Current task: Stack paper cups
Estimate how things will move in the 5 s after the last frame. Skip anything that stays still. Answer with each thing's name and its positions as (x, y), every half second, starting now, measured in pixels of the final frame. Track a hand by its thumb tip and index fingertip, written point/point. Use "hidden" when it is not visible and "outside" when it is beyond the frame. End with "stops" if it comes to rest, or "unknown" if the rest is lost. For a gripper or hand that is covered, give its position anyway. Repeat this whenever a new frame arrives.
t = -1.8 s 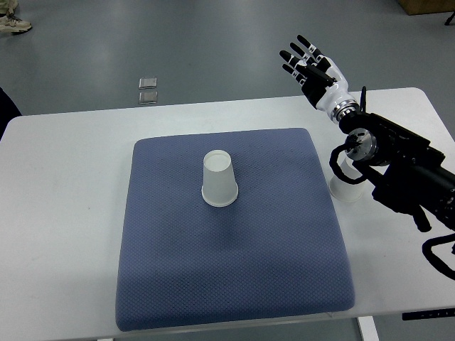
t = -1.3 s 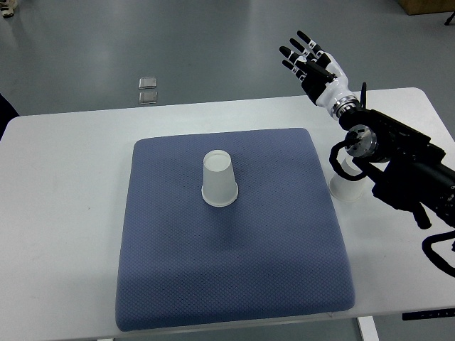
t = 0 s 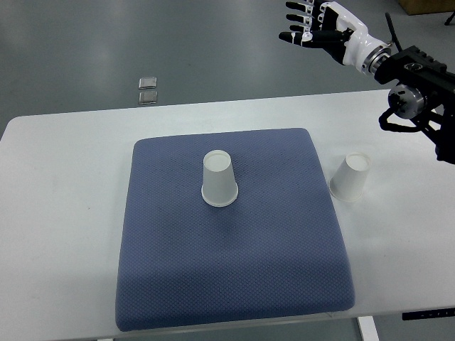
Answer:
five-fingered robot hand: (279, 36)/(291, 0) (293, 80)/(278, 29) (322, 145)/(284, 109) (334, 159)/(296, 125) (347, 172)/(307, 141) (359, 186)/(318, 157) (362, 188)/(323, 159) (360, 189)/(322, 160) (353, 191)/(315, 164) (355, 189)/(320, 166) (353, 187)/(328, 171)

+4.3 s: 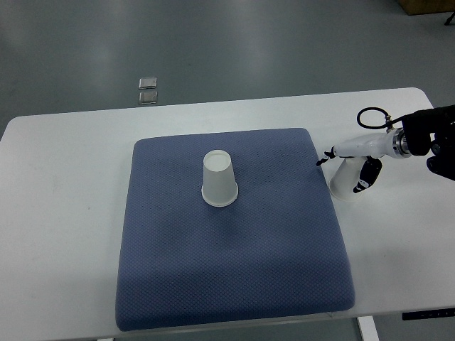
white paper cup: (350, 178) (350, 178) (348, 178) (346, 159) (335, 136) (282, 108) (235, 133) (223, 141) stops
five-fingered robot hand: (355, 191)/(317, 164) (355, 187)/(326, 168) (349, 186)/(333, 175) (347, 167)/(330, 156) (336, 145)/(319, 135) (286, 116)/(264, 108) (238, 139)/(215, 135) (227, 149)/(205, 145) stops

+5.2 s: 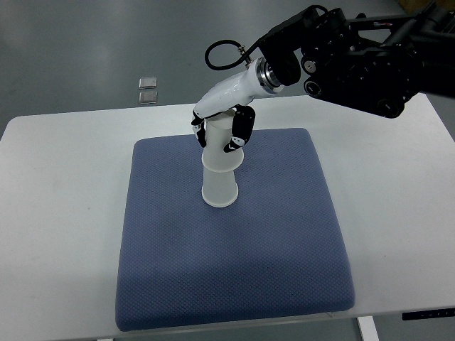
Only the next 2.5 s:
white paper cup: (221, 142) (221, 149) (220, 161) (219, 172) (219, 177) (219, 177)
five-fingered robot hand: (225, 150)/(203, 146) (225, 157)/(203, 153) (227, 150)/(198, 135) (230, 143)/(192, 117) (238, 109)/(213, 72) (246, 68)/(242, 23)

